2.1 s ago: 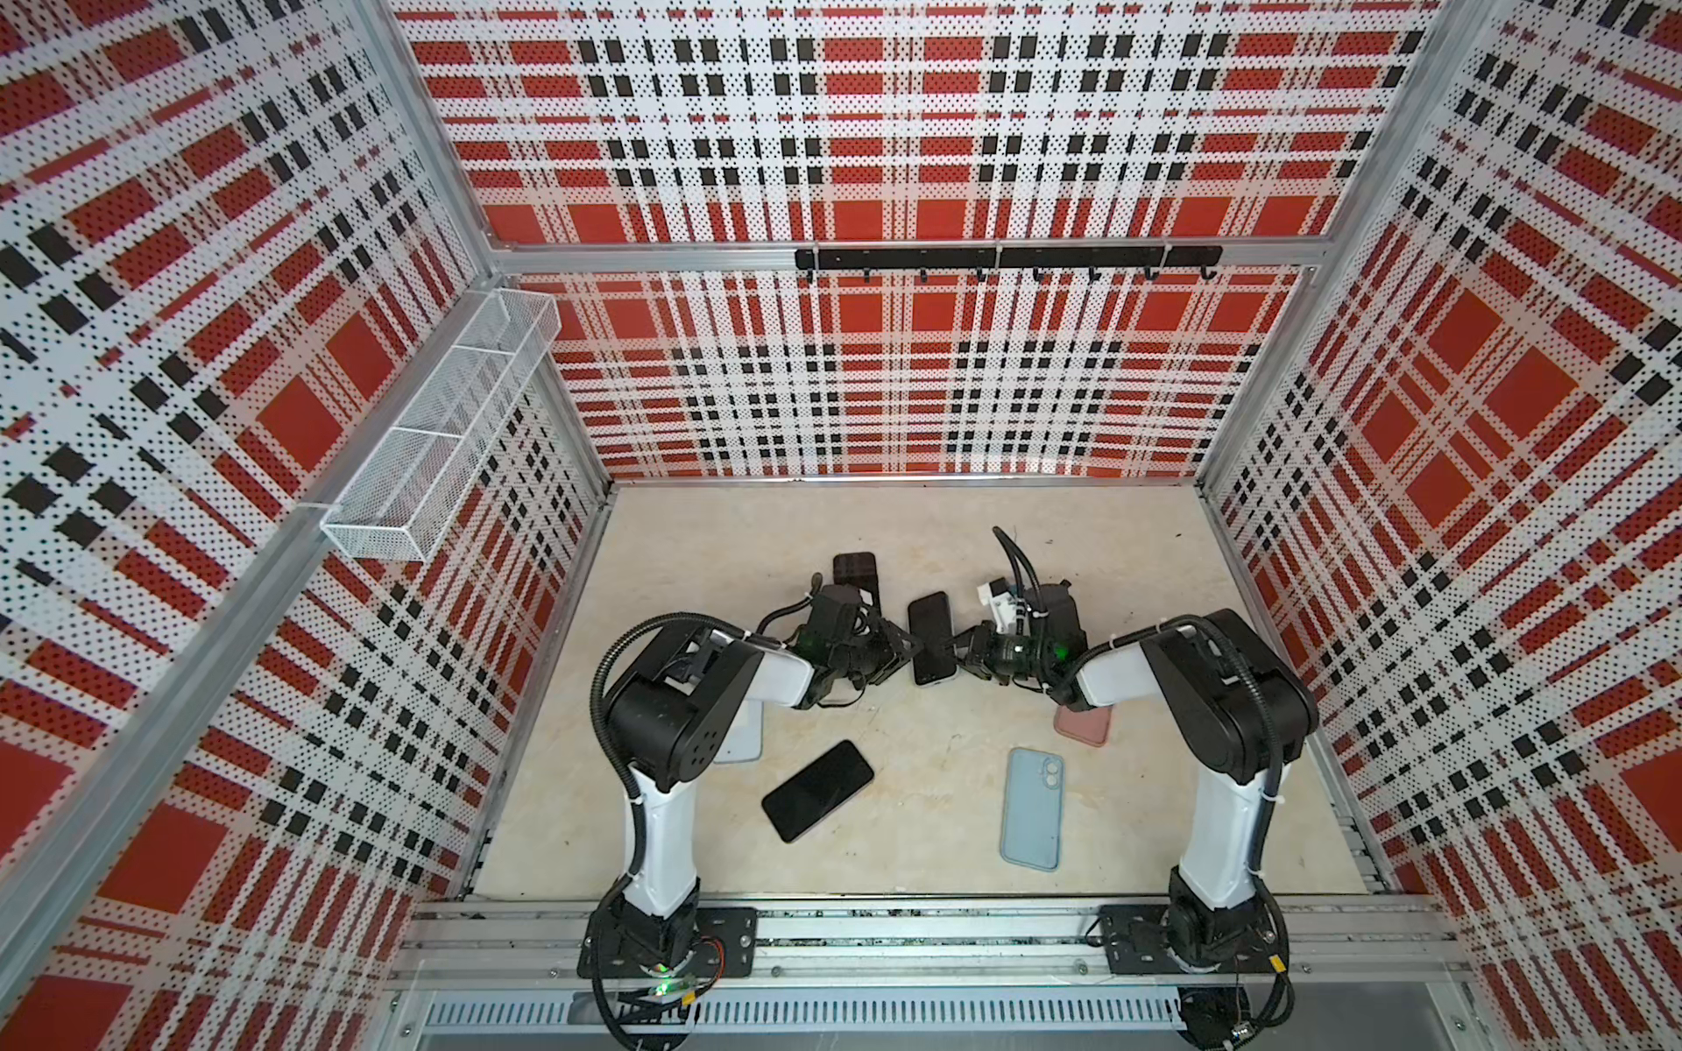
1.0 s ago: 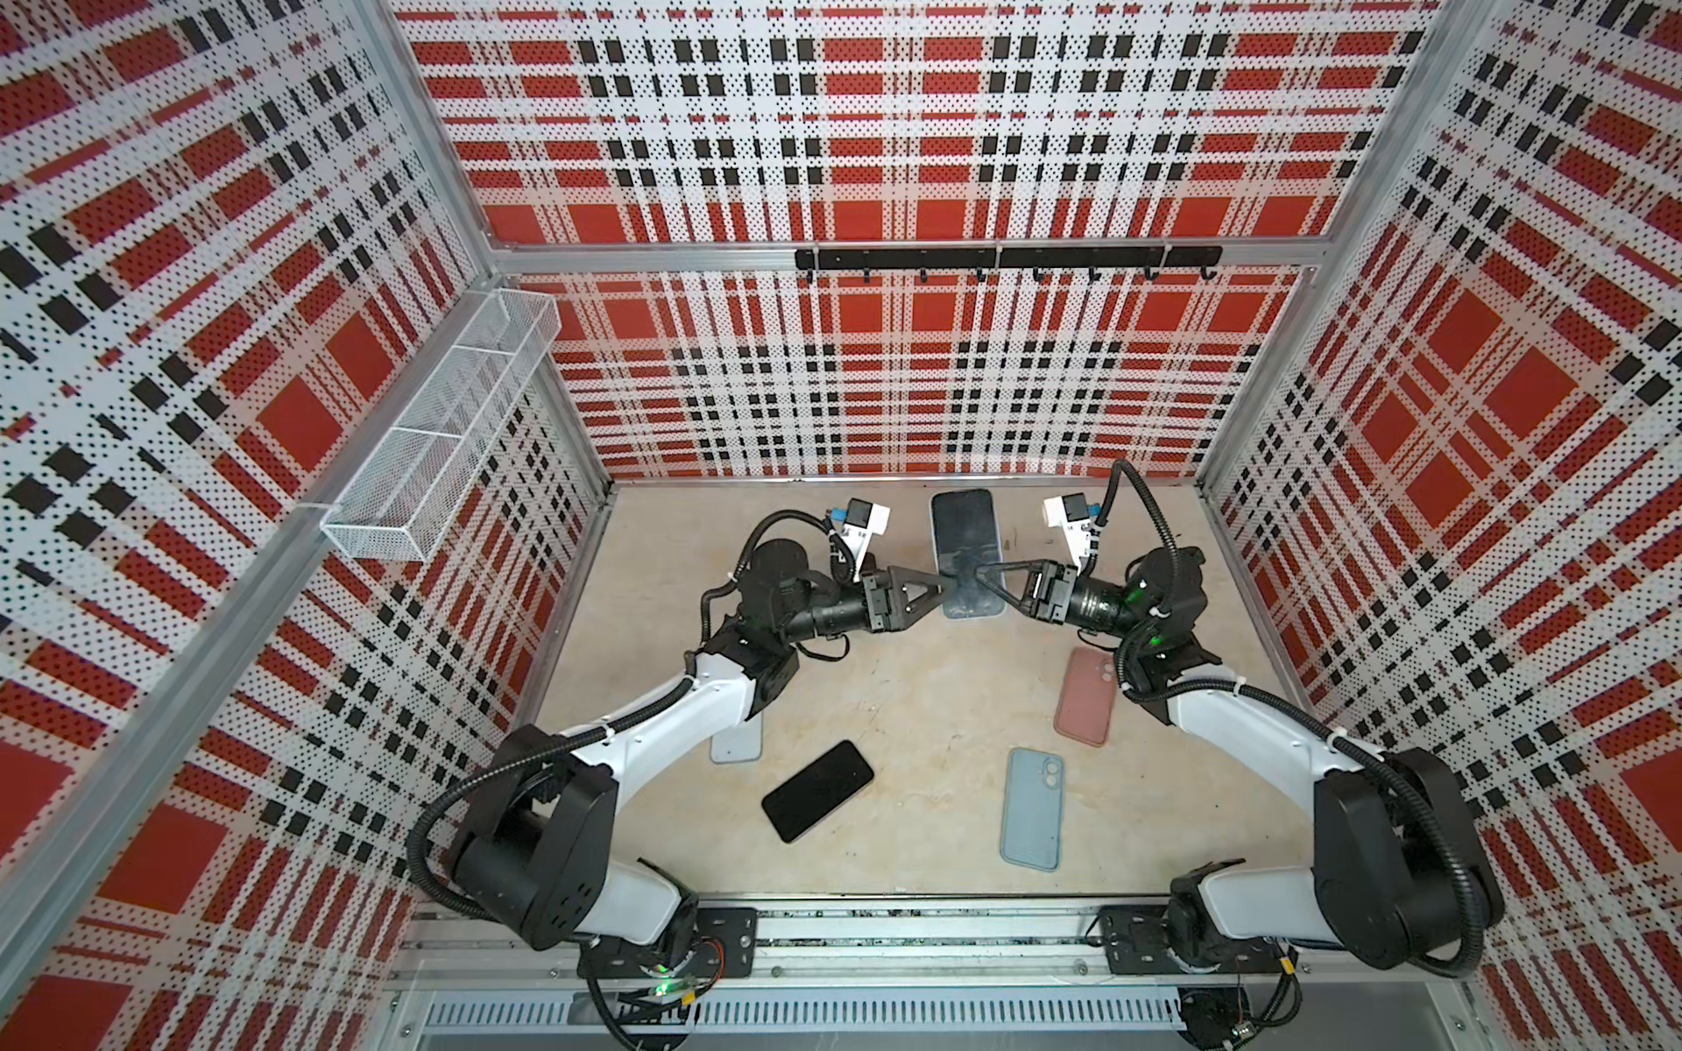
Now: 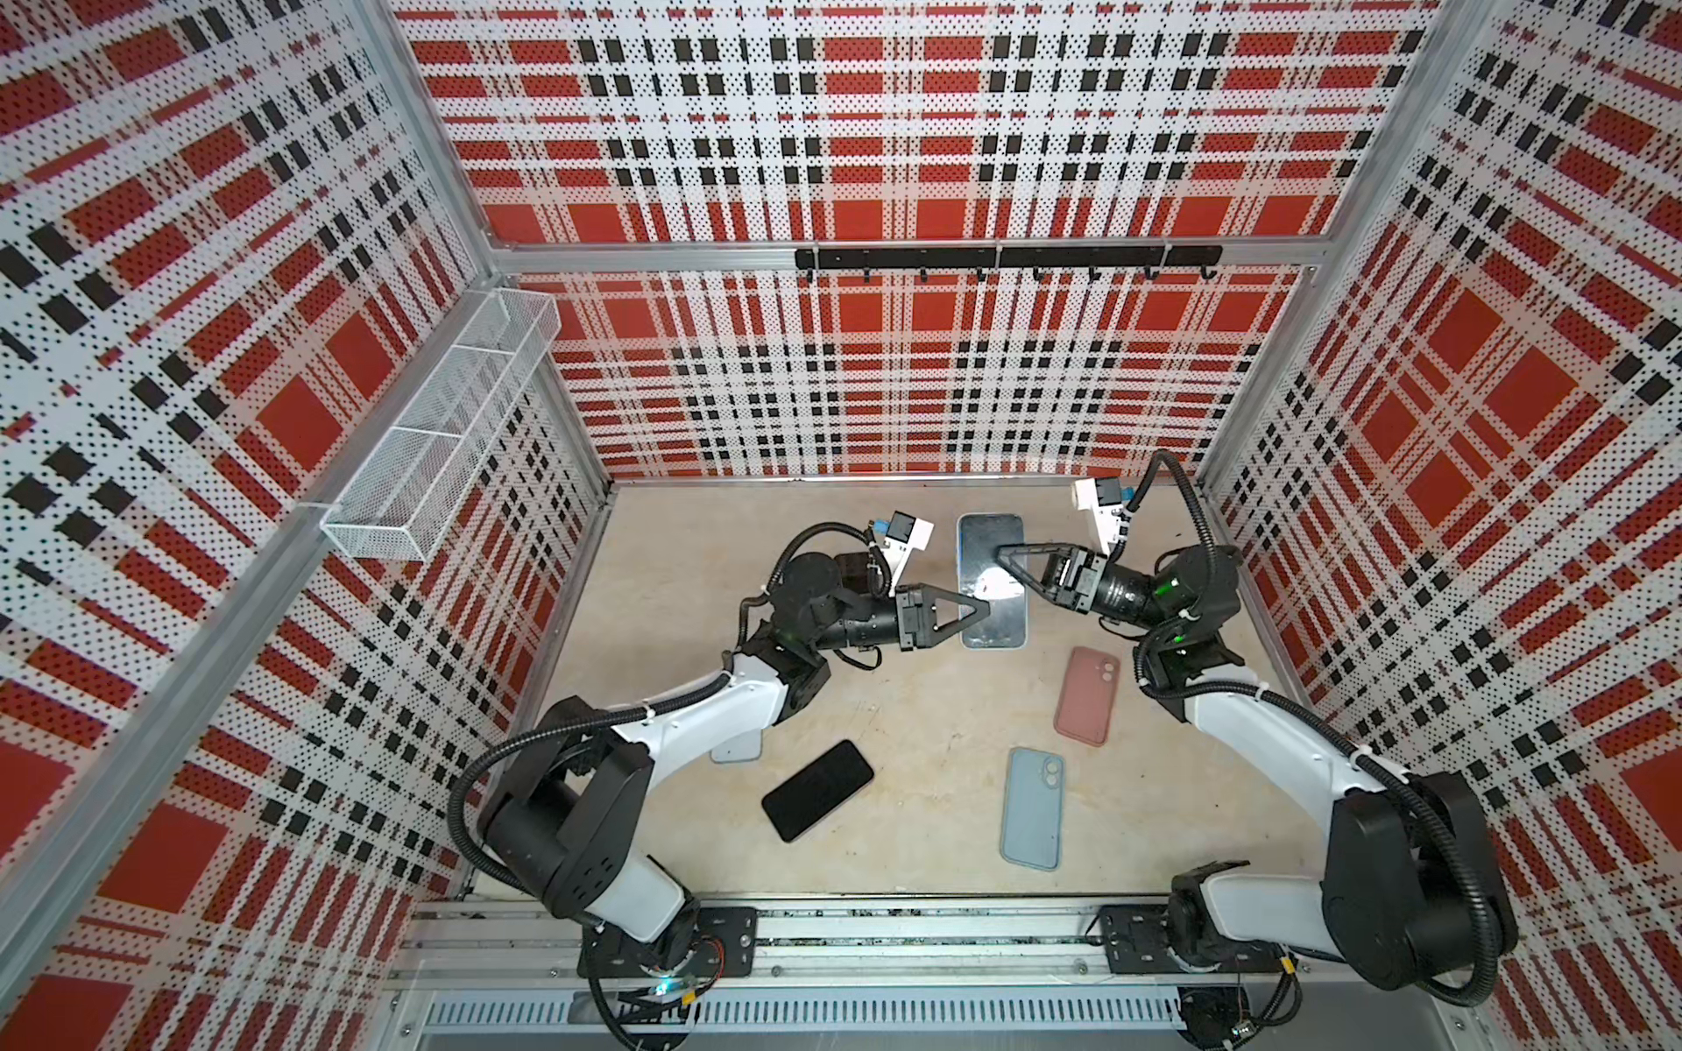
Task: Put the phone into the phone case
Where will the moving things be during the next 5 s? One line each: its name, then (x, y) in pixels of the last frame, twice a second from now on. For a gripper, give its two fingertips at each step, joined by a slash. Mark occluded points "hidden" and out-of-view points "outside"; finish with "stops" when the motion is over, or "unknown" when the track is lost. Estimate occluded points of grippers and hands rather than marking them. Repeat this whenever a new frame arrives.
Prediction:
black phone in dark case: (993, 581) (999, 590) (999, 594) (997, 597) (994, 600) (995, 603) (995, 598) (992, 589) (986, 576) (965, 562) (935, 573)
robot's left gripper: (986, 609)/(987, 609) (992, 618)/(992, 619) (991, 620)/(992, 620) (993, 613)/(995, 614) (970, 550)/(979, 554) (986, 544)/(989, 545) (985, 540)/(987, 540) (979, 528)/(981, 528) (937, 509)/(955, 510) (783, 520)/(841, 529) (773, 556)/(841, 579)
robot's right gripper: (999, 555)/(997, 554) (999, 531)/(998, 531) (993, 540)/(993, 538) (985, 559)/(984, 558) (979, 570)/(979, 569) (980, 576)/(979, 575) (981, 585)/(980, 583) (976, 610)/(976, 609) (974, 598)/(975, 598) (948, 584)/(951, 585) (920, 588)/(924, 589)

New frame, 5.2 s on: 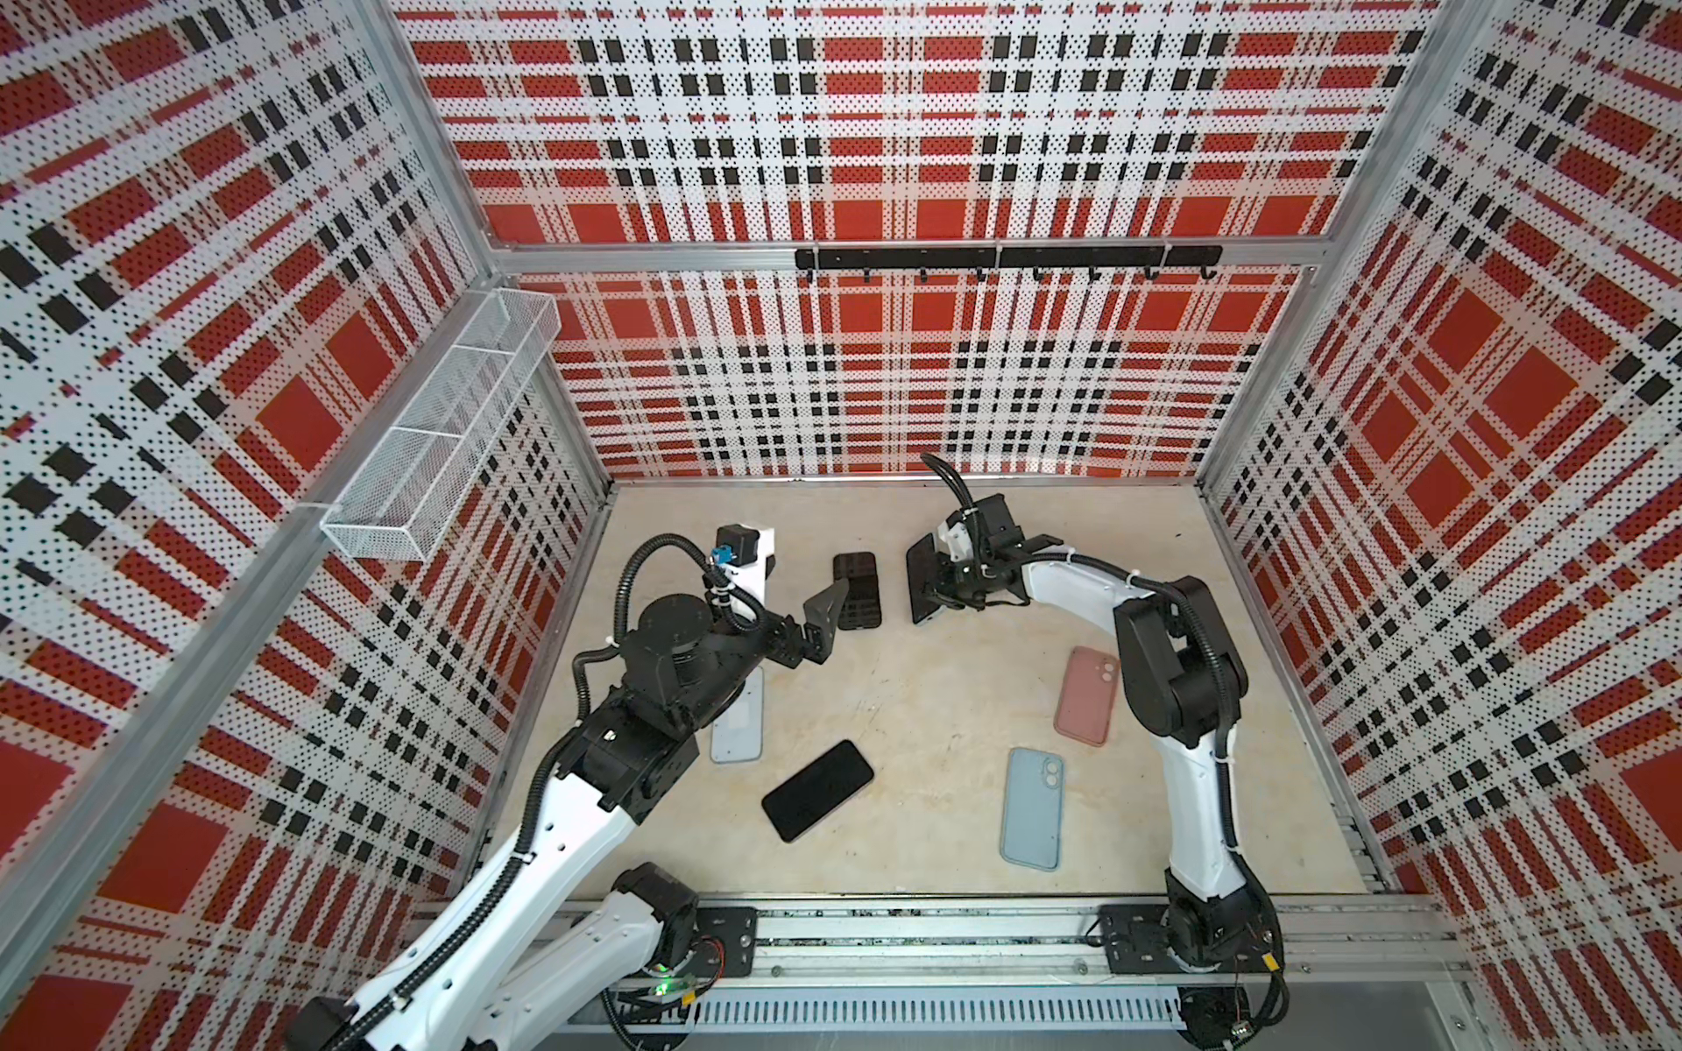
robot's left gripper: (774, 559)/(842, 584) (781, 561)/(847, 588) (782, 562)/(848, 588) (710, 560)/(787, 568) (652, 575)/(733, 578) (708, 624)/(777, 617) (730, 736)/(805, 721) (757, 749)/(831, 742) (779, 754)/(850, 745) (783, 769)/(851, 758) (785, 770)/(853, 758)
robot's right gripper: (915, 593)/(918, 594) (906, 598)/(910, 599) (906, 595)/(919, 600) (943, 587)/(962, 592) (996, 545)/(1029, 549) (1100, 588)/(1128, 601) (1115, 638)/(1149, 653) (1102, 682)/(1144, 693) (1070, 706)/(1110, 713) (1040, 727)/(1076, 731) (1052, 786)/(1083, 789)

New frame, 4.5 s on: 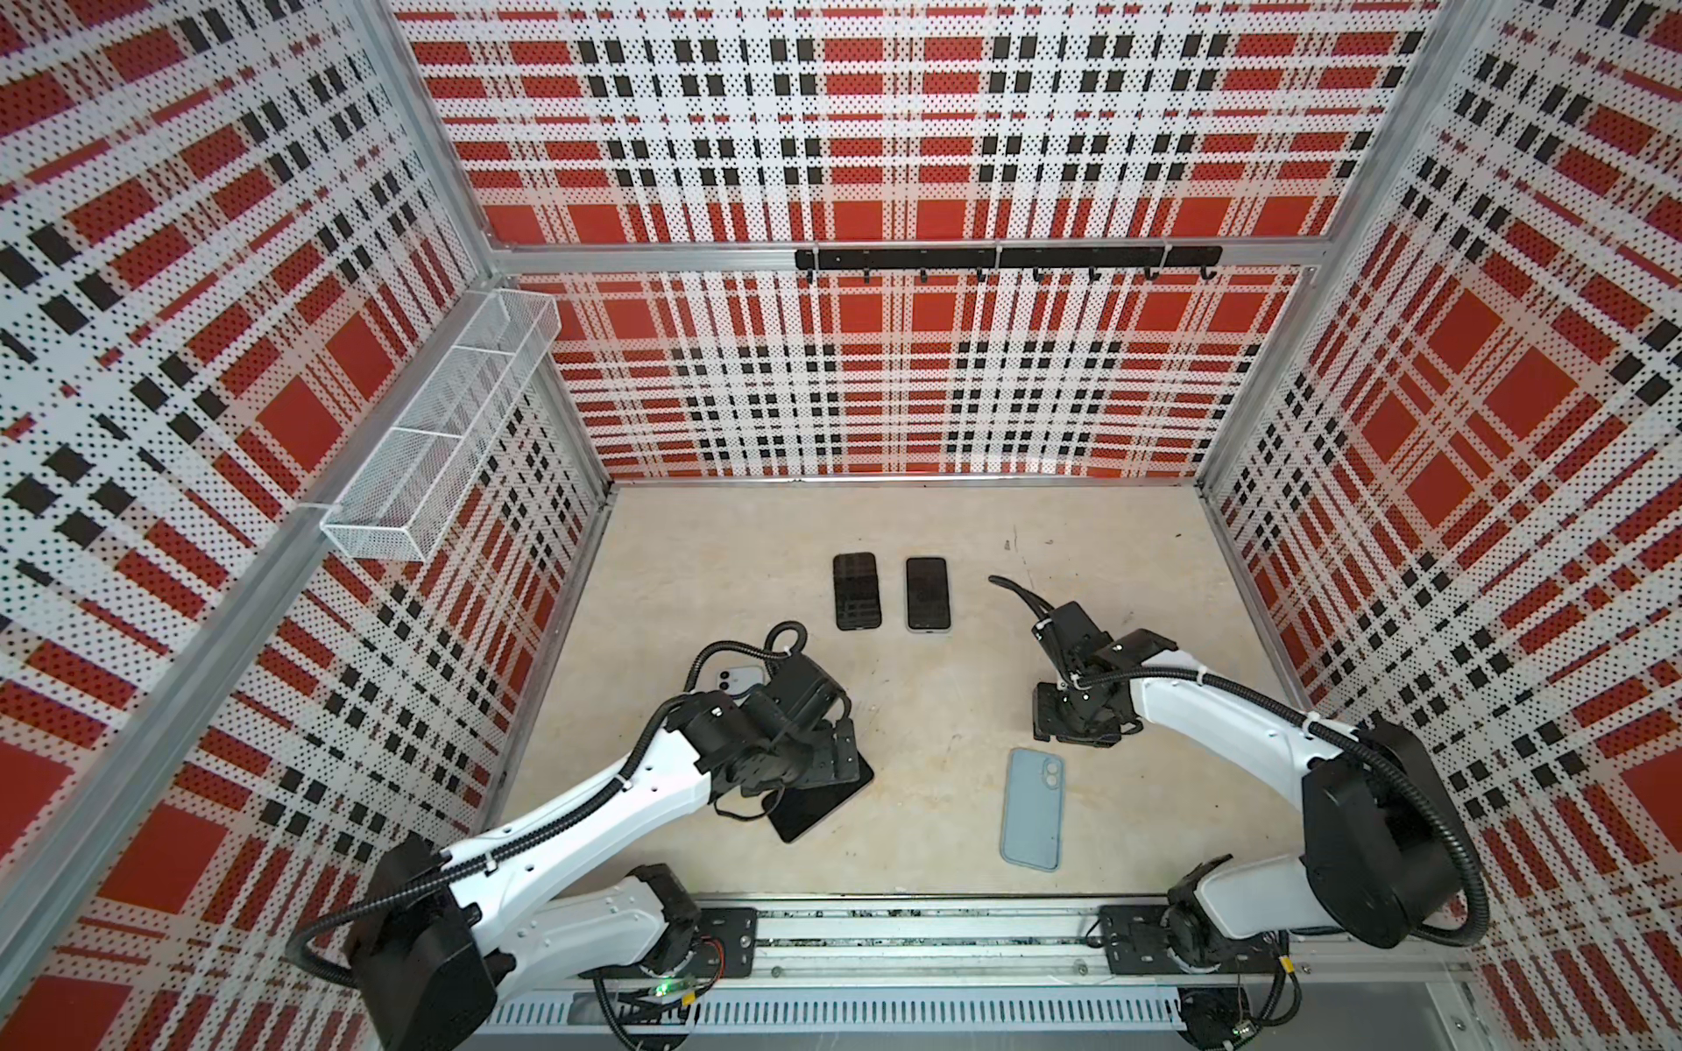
light blue phone case: (1033, 807) (1033, 807) (1023, 799) (962, 737) (936, 713) (943, 713) (957, 708) (976, 713) stops
robot's left gripper: (783, 769)/(851, 758) (785, 770)/(853, 758) (785, 770)/(853, 758) (782, 764)/(850, 750) (770, 779)/(840, 769) (763, 791)/(832, 772) (757, 793)/(824, 765) (746, 783)/(809, 748) (741, 800)/(802, 760) (753, 832)/(811, 791) (765, 832)/(816, 787)
robot's right gripper: (1040, 727)/(1076, 731) (1052, 786)/(1083, 790) (1055, 791)/(1056, 791) (978, 700)/(978, 700) (961, 702)/(961, 702) (968, 703)/(968, 703) (991, 702)/(991, 702) (1011, 728)/(1011, 728) (989, 693)/(1005, 714) (867, 718)/(894, 724) (840, 751)/(863, 755)

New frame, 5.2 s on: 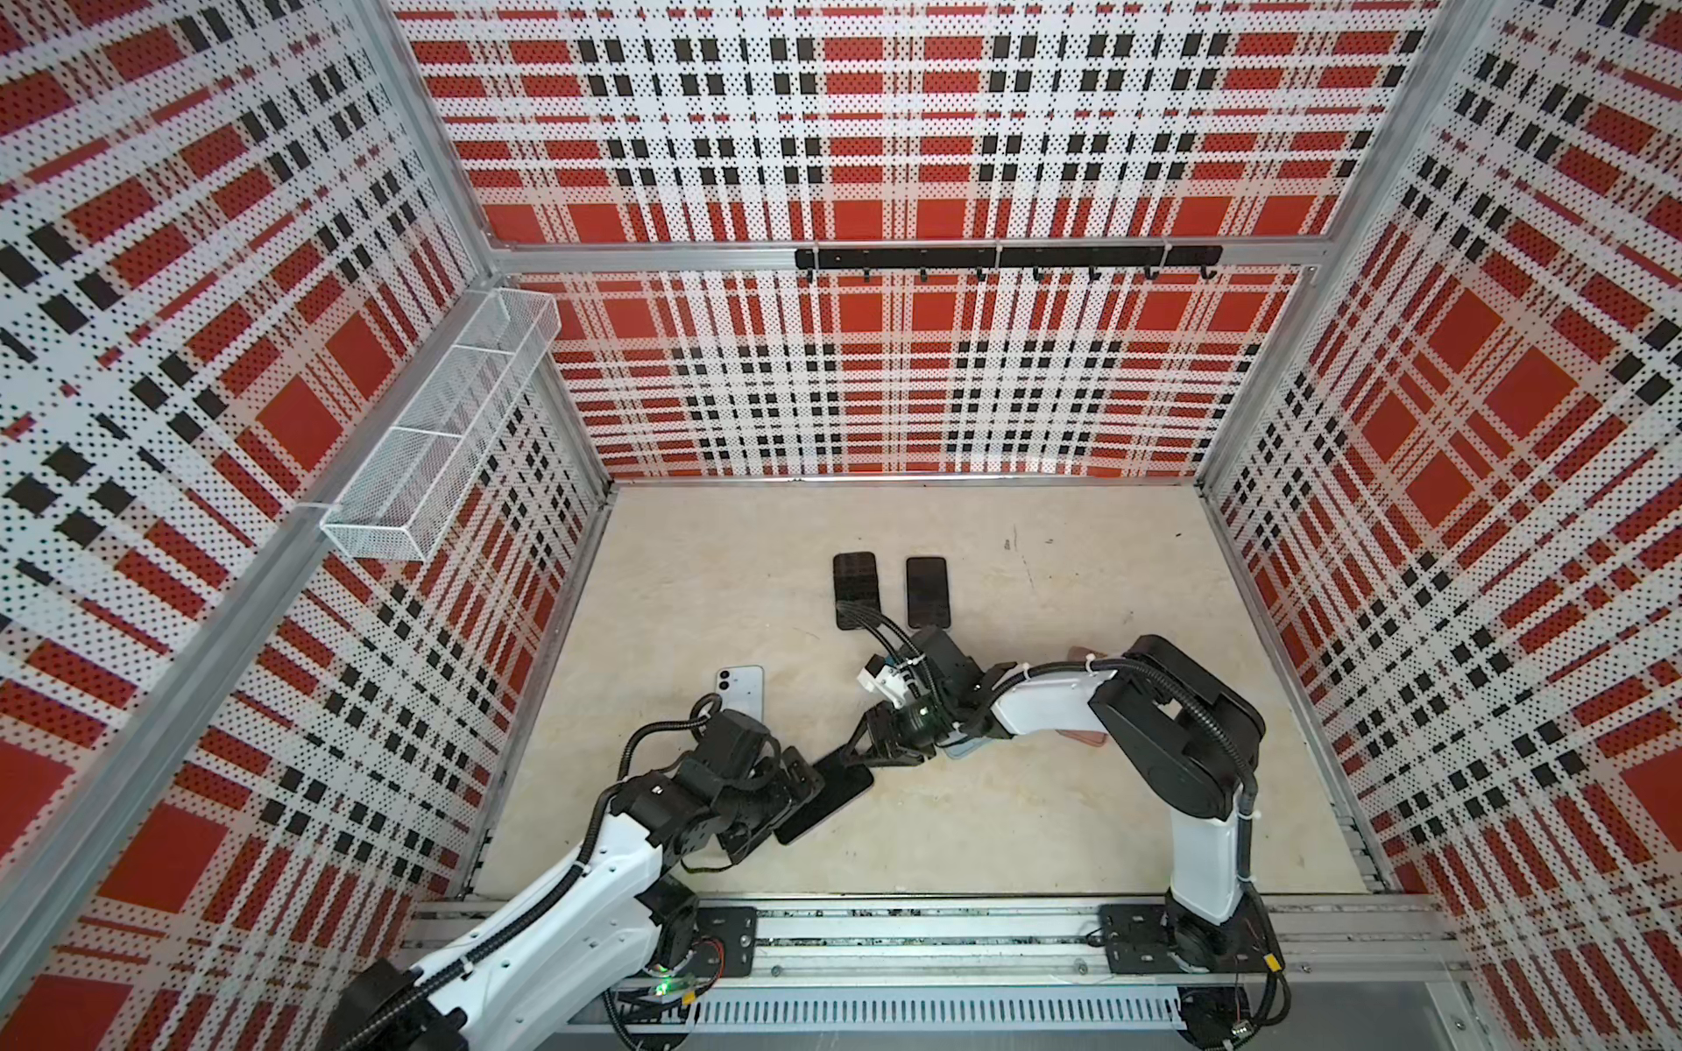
black phone: (820, 791) (815, 788) (816, 785) (855, 719) (907, 671) (933, 702) (939, 707) (934, 700) (914, 684) stops
robot's left gripper: (771, 829)/(821, 784) (772, 827)/(821, 783) (770, 828)/(820, 785) (763, 732)/(822, 706) (803, 648)/(862, 707) (890, 677)/(921, 760) (904, 686)/(929, 757) (899, 685)/(922, 743) (878, 670)/(906, 722) (867, 691)/(897, 740) (864, 694)/(895, 742)
robot's right gripper: (842, 761)/(861, 764) (834, 748)/(843, 751) (840, 763)/(843, 764) (876, 699)/(878, 700) (958, 643)/(959, 644) (970, 682)/(971, 682) (975, 688)/(975, 688) (972, 681)/(972, 682) (987, 644)/(996, 651) (1010, 675)/(1034, 678) (1008, 694)/(1033, 693)

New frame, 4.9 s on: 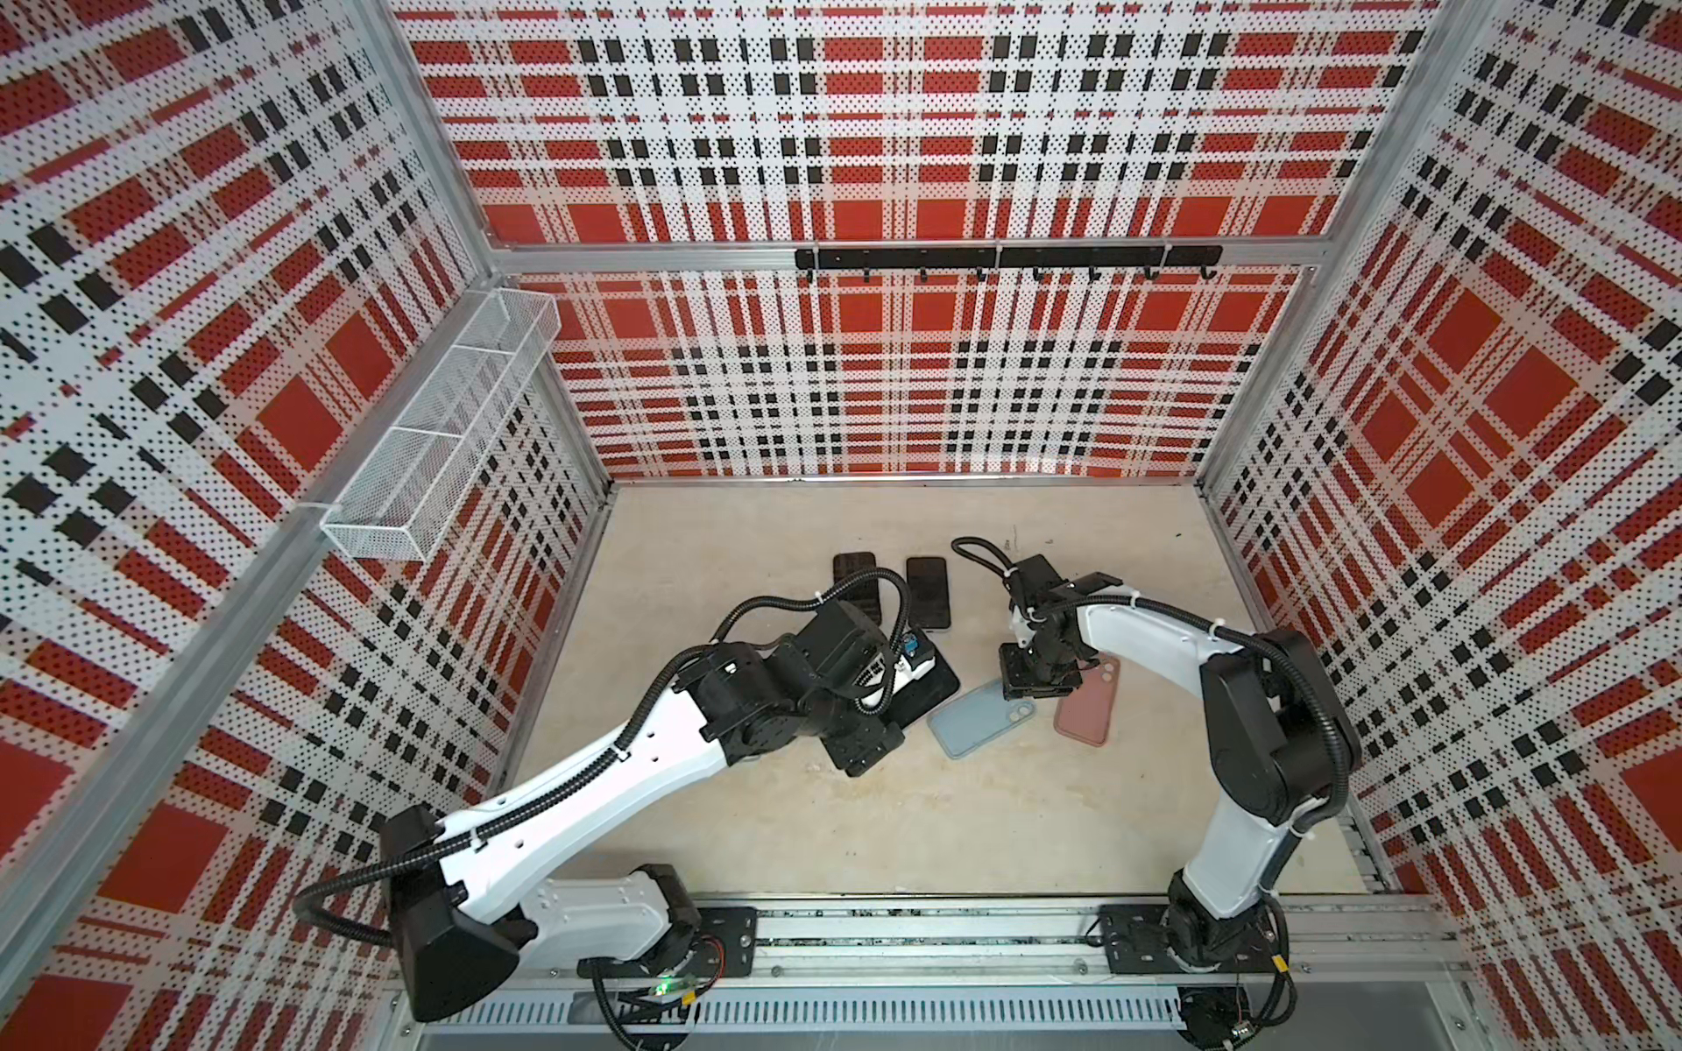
black phone: (904, 691) (901, 692) (897, 694) (889, 698) (903, 708) (924, 712) (924, 698) (918, 661) (914, 638) (910, 631) (903, 662)
light blue phone case: (980, 717) (977, 716) (958, 717) (936, 740) stops
robot's left gripper: (865, 693)/(896, 742) (861, 694)/(893, 742) (858, 691)/(890, 740) (845, 694)/(876, 744) (872, 708)/(896, 764) (898, 705)/(921, 761) (894, 700)/(919, 755) (847, 662)/(893, 711) (867, 678)/(891, 685) (867, 652)/(876, 653) (868, 648)/(870, 648)
robot's right gripper: (1007, 695)/(1033, 694) (1007, 686)/(1023, 685) (1005, 713)/(1005, 713) (974, 733)/(989, 735) (996, 627)/(1020, 637) (960, 700)/(971, 704) (951, 689)/(953, 689) (953, 638)/(954, 639) stops

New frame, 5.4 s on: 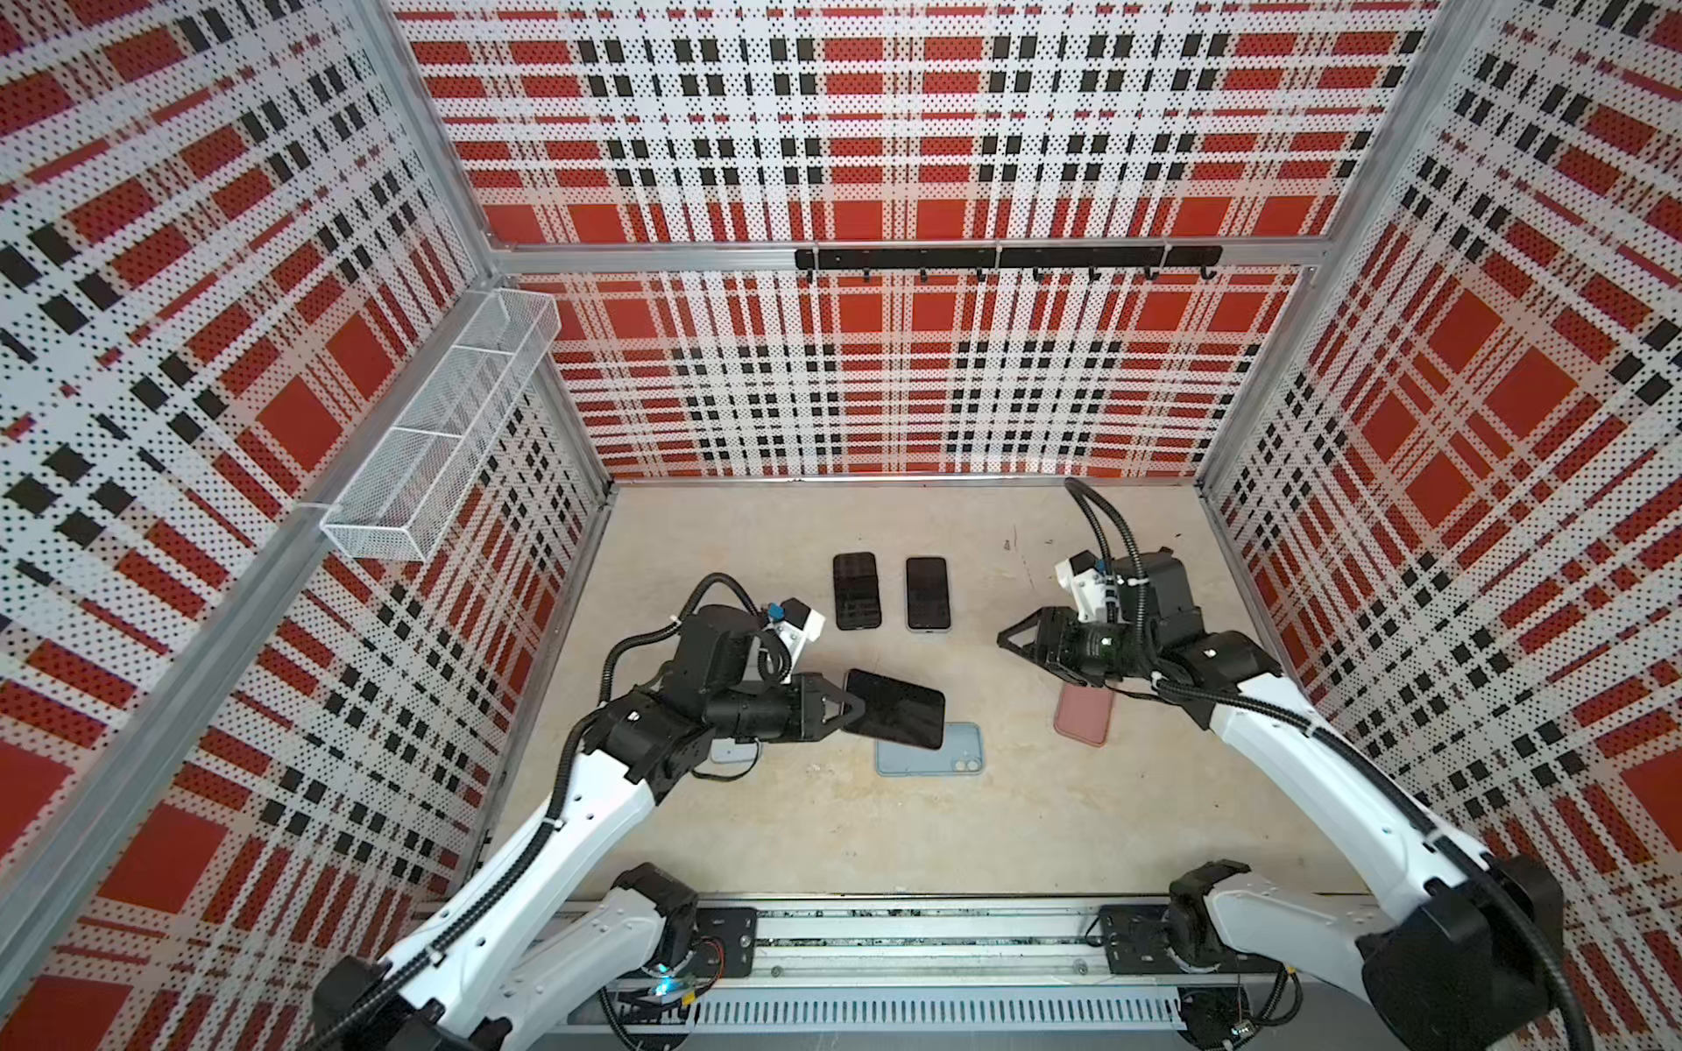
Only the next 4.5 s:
black phone: (893, 707) (893, 733) (909, 736) (924, 736) (940, 736) (949, 738) (948, 739) (940, 747) (926, 755) (904, 765)
robot's left gripper: (859, 708)/(862, 707) (868, 732)/(872, 731) (882, 736)/(886, 735) (897, 737)/(900, 736) (912, 740)/(916, 738) (916, 743)/(919, 742) (913, 746)/(917, 745) (909, 750)/(915, 748) (884, 769)/(918, 766) (852, 766)/(904, 766)
robot's right gripper: (999, 637)/(1020, 649) (991, 722)/(1018, 735) (977, 731)/(1004, 744) (973, 742)/(1001, 756) (961, 742)/(988, 755) stops

